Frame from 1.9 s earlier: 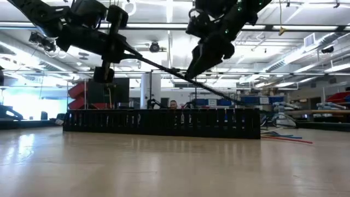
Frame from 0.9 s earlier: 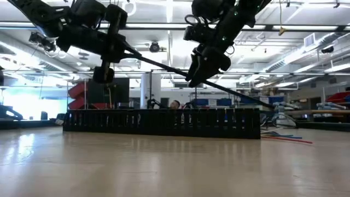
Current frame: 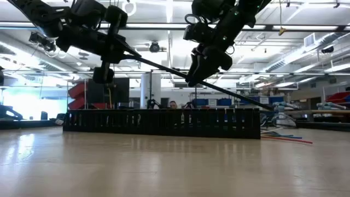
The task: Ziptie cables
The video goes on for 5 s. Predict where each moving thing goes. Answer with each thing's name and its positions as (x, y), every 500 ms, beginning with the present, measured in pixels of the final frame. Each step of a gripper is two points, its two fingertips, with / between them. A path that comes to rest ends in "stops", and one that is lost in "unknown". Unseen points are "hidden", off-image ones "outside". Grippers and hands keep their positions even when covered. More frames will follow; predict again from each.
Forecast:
long black duct cover: (203, 82) (203, 82) (210, 87) (221, 90) (225, 88) (229, 81) (231, 80) (233, 79) (241, 80) (245, 80) (246, 80)
black slotted cable duct: (161, 122) (161, 122) (161, 122) (161, 122) (161, 122) (161, 122) (161, 122) (156, 122) (155, 122) stops
bundle of colored cables: (189, 130) (189, 130) (189, 130) (189, 130) (189, 130) (189, 130) (189, 130) (183, 130) stops
left gripper: (142, 56)/(141, 58) (143, 50)/(139, 58) (139, 47)/(139, 62) (126, 60)/(124, 71) (105, 76)/(102, 82) (95, 85)/(93, 89) (80, 96)/(76, 98) (76, 112)/(72, 112) (102, 114)/(98, 114) (108, 106)/(95, 107) (108, 121)/(98, 123)
right gripper: (185, 79)/(190, 86) (186, 79)/(191, 86) (193, 84)/(197, 91) (199, 86)/(202, 93) (197, 83)/(199, 89) (197, 78)/(198, 85) (198, 77)/(200, 84) (200, 78)/(201, 85) (206, 79)/(207, 86) (209, 80)/(209, 88) (209, 80)/(210, 88)

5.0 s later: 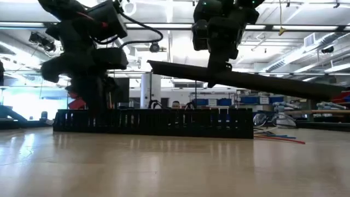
long black duct cover: (246, 80) (249, 81) (251, 82) (251, 84) (242, 93) (223, 98) (211, 99) (209, 99) (213, 105) stops
black slotted cable duct: (154, 122) (157, 118) (160, 120) stops
left gripper: (108, 121)/(98, 123) (121, 117)/(116, 118) (129, 114)/(123, 115) (133, 102)/(129, 103) (125, 67)/(122, 69) (120, 64)/(117, 65) (120, 63)/(118, 66) (124, 67)/(121, 70) (125, 67)/(122, 70) (134, 80)/(131, 82) (142, 89)/(139, 92)
right gripper: (209, 80)/(210, 88) (214, 83)/(214, 90) (216, 84)/(216, 91) (218, 86)/(218, 93) (217, 92)/(216, 101) (203, 98)/(201, 106) (194, 100)/(192, 108) (191, 101)/(190, 108) (191, 105)/(190, 113) stops

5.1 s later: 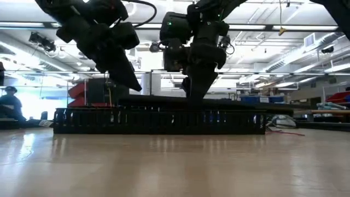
long black duct cover: (213, 106) (213, 105) (213, 106) (214, 111) (215, 116) (216, 119) (217, 119) (217, 119) (217, 119) (215, 119) (218, 102)
left gripper: (142, 89)/(139, 91) (142, 90)/(138, 92) (142, 91)/(138, 94) (141, 92)/(137, 95) (140, 93)/(137, 96) (139, 94)/(136, 97) (139, 95)/(136, 98) (137, 94)/(134, 97) (138, 91)/(135, 94) (137, 91)/(134, 94) (140, 82)/(137, 85)
right gripper: (192, 106)/(191, 114) (192, 106)/(191, 113) (192, 106)/(191, 114) (191, 108)/(192, 114) (190, 110)/(193, 114) (191, 104)/(195, 106) (194, 92)/(197, 92) (227, 93)/(230, 95) (260, 104)/(263, 108) (272, 118)/(276, 122) (272, 103)/(276, 106)

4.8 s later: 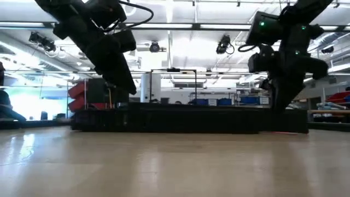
long black duct cover: (214, 118) (223, 79) (233, 39) (239, 8) (229, 6) (220, 3) (213, 3) (209, 5) (205, 8) (205, 10) (205, 11)
black slotted cable duct: (165, 121) (168, 121) (170, 121) stops
left gripper: (137, 92)/(133, 95) (145, 66)/(142, 71) (153, 39)/(150, 46) (159, 16)/(156, 25) (160, 11)/(156, 19) (161, 7)/(156, 12) (164, 3)/(159, 7) (170, 2)/(164, 6) (176, 1)/(170, 6) (171, 0)/(166, 3) (169, 0)/(164, 4)
right gripper: (273, 116)/(277, 119) (271, 83)/(274, 87) (268, 50)/(272, 55) (263, 22)/(266, 27) (247, 13)/(251, 17) (231, 5)/(235, 7) (220, 2)/(223, 4) (215, 5)/(218, 9) (211, 9)/(213, 15) (209, 12)/(211, 18) (208, 12)/(211, 19)

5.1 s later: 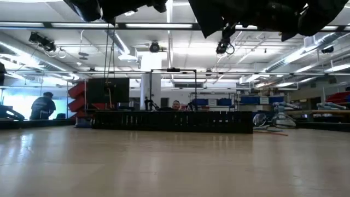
long black duct cover: (205, 11) (205, 13) (198, 18) (188, 26) (181, 34) (186, 39) (191, 42) (192, 41) (192, 41) (192, 41) (194, 37)
left gripper: (169, 0)/(165, 5) (171, 0)/(168, 6) (173, 4)/(171, 10) (175, 10)/(174, 16) (178, 16)/(177, 22) (184, 21)/(181, 27) (188, 22)/(185, 28) (188, 22)/(186, 28) (189, 22)/(186, 28) (189, 22)/(186, 27) (190, 19)/(187, 26)
right gripper: (208, 13)/(211, 19) (207, 14)/(210, 21) (202, 21)/(205, 27) (195, 33)/(197, 37) (189, 42)/(190, 44) (186, 41)/(187, 44) (184, 38)/(185, 42) (185, 38)/(186, 41) stops

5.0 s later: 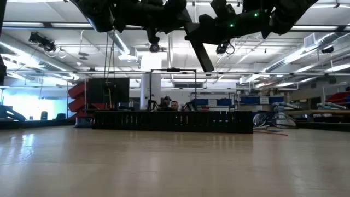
long black duct cover: (194, 37) (194, 38) (194, 39) (194, 40) (200, 42) (220, 48) (242, 70) (257, 90) (262, 105) (263, 108) (265, 109)
left gripper: (190, 19)/(187, 26) (189, 20)/(186, 26) (191, 19)/(186, 26) (191, 17)/(184, 27) (180, 16)/(179, 31) (169, 29)/(166, 35) (173, 29)/(170, 34) (187, 42)/(185, 49) (205, 61)/(203, 68) (213, 70)/(211, 76) (215, 73)/(214, 79)
right gripper: (186, 36)/(185, 39) (186, 34)/(185, 38) (186, 34)/(185, 38) (187, 36)/(186, 40) (198, 45)/(197, 49) (231, 55)/(232, 62) (258, 74)/(257, 81) (274, 90)/(273, 96) (281, 103)/(280, 111) (280, 107)/(279, 114) (283, 109)/(283, 115)

